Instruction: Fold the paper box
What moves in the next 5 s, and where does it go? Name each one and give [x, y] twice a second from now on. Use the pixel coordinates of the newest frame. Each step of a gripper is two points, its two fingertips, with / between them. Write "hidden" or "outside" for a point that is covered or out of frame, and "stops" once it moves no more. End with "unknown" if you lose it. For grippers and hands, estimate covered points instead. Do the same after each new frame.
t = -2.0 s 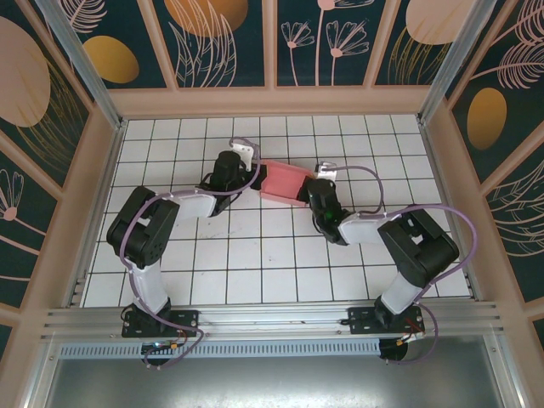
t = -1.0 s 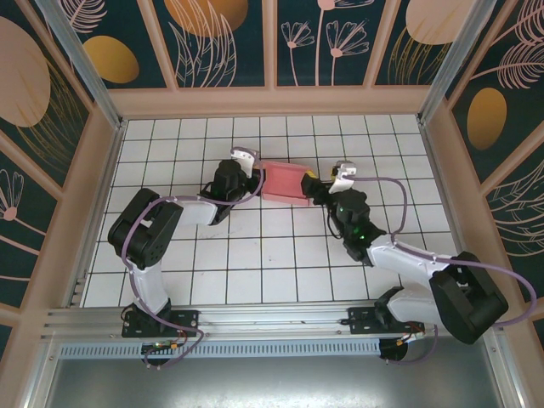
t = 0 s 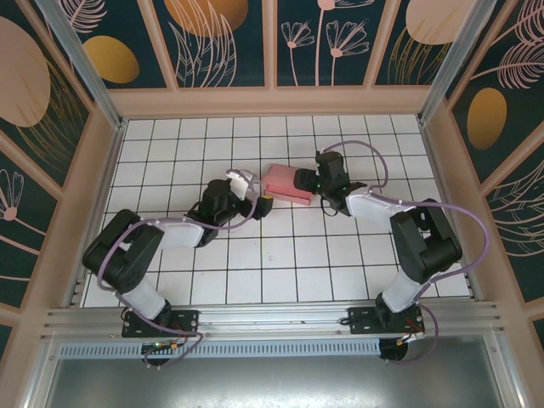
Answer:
pink paper box: [289, 184] [290, 185] [290, 186] [291, 186] [288, 186] [284, 184] [282, 182] [280, 181] [278, 181] [281, 177] [287, 170]
robot's left gripper: [248, 184]/[270, 197] [247, 165]/[268, 165] [263, 180]/[274, 178] [265, 184]/[271, 183] [263, 185]/[266, 184] [258, 185]/[261, 184] [258, 185]/[260, 184] [256, 185]/[258, 183] [253, 186]/[260, 182] [245, 175]/[258, 174] [252, 162]/[274, 179]
robot's right gripper: [300, 176]/[319, 179] [302, 187]/[321, 188] [310, 180]/[328, 183] [308, 183]/[324, 186] [305, 180]/[323, 186] [301, 181]/[314, 191] [297, 180]/[307, 190] [298, 178]/[303, 186] [298, 180]/[303, 186] [302, 174]/[306, 180] [311, 168]/[315, 174]

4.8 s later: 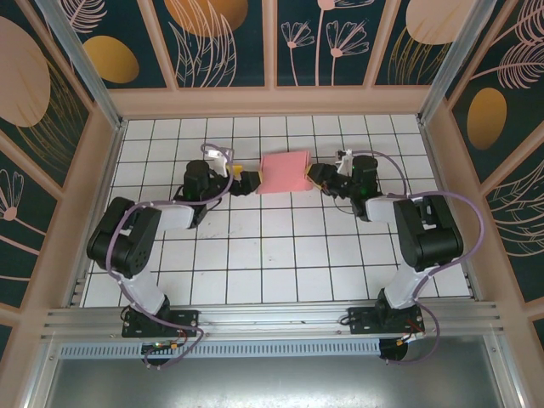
pink paper box: [284, 173] [292, 166] [292, 165] [292, 165] [292, 164] [292, 164] [291, 163] [288, 174] [285, 185] [281, 198] [277, 209]
robot's left gripper: [242, 168]/[261, 173] [257, 166]/[279, 190] [258, 170]/[272, 192] [265, 163]/[276, 183] [268, 162]/[275, 175] [268, 162]/[273, 171] [267, 165]/[272, 172] [267, 169]/[272, 178] [265, 185]/[270, 196] [253, 205]/[258, 216] [252, 216]/[256, 226]
robot's right gripper: [306, 170]/[310, 176] [313, 166]/[317, 172] [314, 165]/[317, 171] [314, 162]/[317, 168] [314, 165]/[317, 171] [315, 163]/[317, 169] [314, 162]/[317, 170] [326, 158]/[334, 165] [329, 160]/[343, 163] [314, 167]/[330, 160] [301, 184]/[312, 173]

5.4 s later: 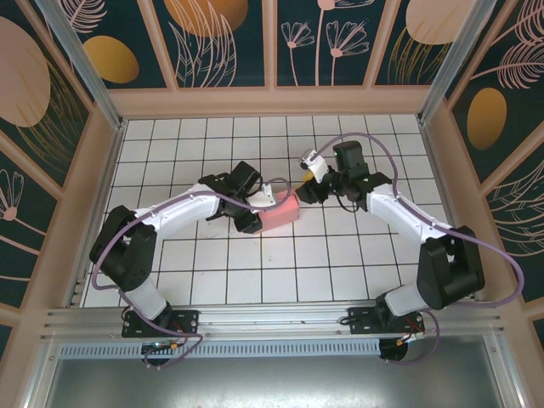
robot's left gripper: [252, 216]/[257, 226] [252, 216]/[257, 225] [253, 216]/[257, 225] [253, 216]/[257, 225] [252, 215]/[257, 225] [256, 213]/[261, 222] [256, 212]/[262, 222] [255, 209]/[263, 222] [249, 197]/[267, 218] [244, 186]/[266, 200] [241, 203]/[250, 207]
robot's right gripper: [296, 190]/[303, 180] [296, 194]/[300, 189] [298, 193]/[298, 193] [298, 194]/[300, 191] stops

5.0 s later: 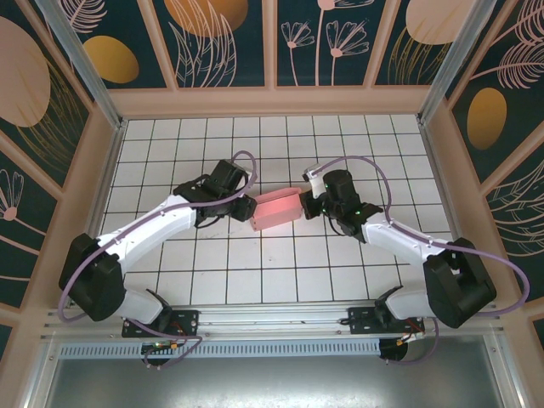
robot's left gripper: [241, 202]/[251, 207] [246, 201]/[251, 203] [248, 203]/[254, 205] [248, 206]/[250, 206] [252, 202]/[252, 202] [252, 200]/[252, 200] [252, 199]/[252, 199] [253, 197]/[253, 197] [252, 200]/[252, 200] [252, 200]/[253, 200] [254, 193]/[255, 193]

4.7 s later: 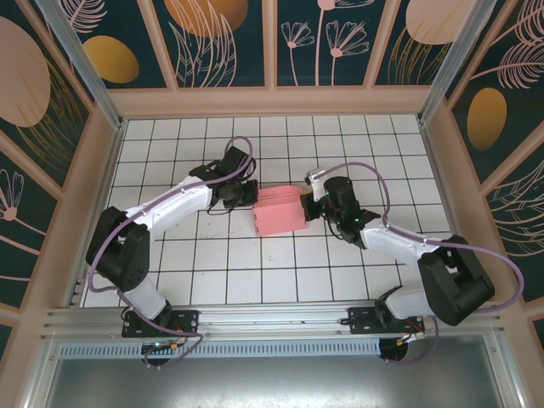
pink paper box: [280, 211] [281, 196] [283, 189] stops
robot's left gripper: [252, 199]/[253, 199] [255, 185]/[256, 185] [259, 178]/[260, 178] [256, 178]/[258, 178] [257, 179]/[258, 179] [256, 180]/[259, 180] [255, 180]/[260, 180] [249, 182]/[264, 183] [250, 171]/[275, 169] [255, 184]/[264, 182] [256, 184]/[264, 182]
robot's right gripper: [303, 195]/[303, 195] [305, 184]/[305, 184] [307, 184]/[308, 183] [307, 184]/[307, 183] [303, 185]/[310, 183] [303, 166]/[322, 162] [301, 160]/[319, 161] [300, 172]/[317, 173] [299, 175]/[317, 177] [299, 178]/[316, 180] [302, 170]/[316, 173]

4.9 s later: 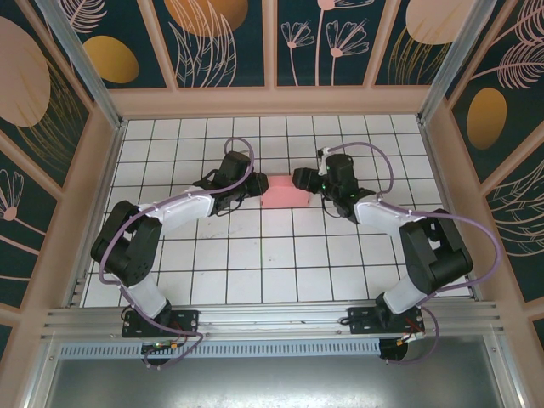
robot's left gripper: [256, 184]/[264, 182] [256, 184]/[264, 183] [257, 184]/[264, 183] [255, 185]/[265, 183] [236, 163]/[261, 160] [213, 177]/[239, 170] [213, 177]/[238, 171] [214, 179]/[239, 173] [210, 184]/[234, 177] [215, 185]/[239, 177] [205, 161]/[232, 162]
robot's right gripper: [297, 173]/[313, 175] [311, 179]/[318, 181] [304, 173]/[314, 175] [306, 179]/[311, 179] [291, 177]/[310, 167] [276, 176]/[286, 156] [271, 192]/[274, 179] [274, 187]/[277, 177] [288, 172]/[294, 162] [271, 193]/[286, 169] [329, 176]/[357, 168]

